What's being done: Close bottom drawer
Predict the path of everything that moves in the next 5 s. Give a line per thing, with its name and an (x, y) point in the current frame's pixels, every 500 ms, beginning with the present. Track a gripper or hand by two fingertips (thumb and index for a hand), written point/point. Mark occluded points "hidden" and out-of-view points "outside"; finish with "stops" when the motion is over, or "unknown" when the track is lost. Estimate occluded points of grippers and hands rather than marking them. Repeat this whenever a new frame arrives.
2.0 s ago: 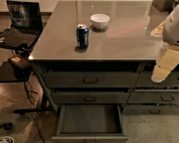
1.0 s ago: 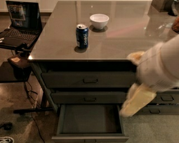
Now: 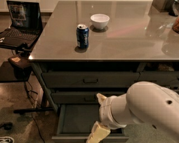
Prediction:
white robot gripper with yellow fingers: (98, 95)/(88, 142) (97, 97)/(86, 142) (94, 110)/(84, 142) (94, 120)/(85, 142) (100, 117)/(91, 142) (106, 113)/(97, 142) (106, 112)/(96, 142) (104, 113)/(94, 142) (105, 114)/(95, 142) (110, 113)/(101, 141) (113, 115)/(105, 142)

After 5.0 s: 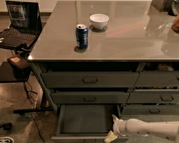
white robot gripper with yellow fingers: (113, 115)/(105, 142) (113, 121)/(106, 142) (113, 122)/(106, 142) (112, 126)/(106, 142) (110, 127)/(105, 142) (109, 131)/(106, 142) (107, 136)/(107, 142) (107, 135)/(106, 142) (106, 133)/(105, 142) (105, 132)/(104, 140) (105, 132)/(104, 140)

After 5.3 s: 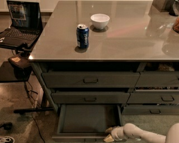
white robot gripper with yellow fingers: (105, 132)/(104, 140) (106, 129)/(104, 141) (109, 123)/(103, 142) (114, 122)/(107, 142) (123, 123)/(114, 142) (121, 130)/(113, 142) (115, 130)/(108, 142) (113, 129)/(107, 142) (117, 129)/(110, 142) (124, 135)/(115, 142) outside

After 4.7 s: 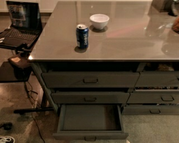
dark gray drawer with metal handle: (90, 123) (90, 123) (90, 123) (90, 123) (90, 121) (91, 120) (91, 119) (90, 118) (90, 117) (90, 115) (90, 113)
white robot gripper with yellow fingers: (127, 140)/(117, 142) outside outside outside (94, 139)/(86, 142) (94, 136)/(86, 142) (96, 133)/(87, 142) (96, 129)/(87, 142) (94, 122)/(85, 140) (91, 115)/(82, 135) (88, 107)/(79, 130)
human hand: outside outside outside outside outside outside outside (2, 50)/(12, 54) (5, 58)/(15, 63) (8, 71)/(20, 76) (11, 84)/(25, 90)

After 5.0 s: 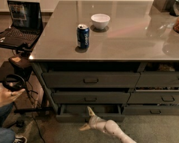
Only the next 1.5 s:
white robot gripper with yellow fingers: (88, 107)/(79, 130) (86, 103)/(78, 125) (89, 102)/(80, 124) (93, 103)/(82, 125)

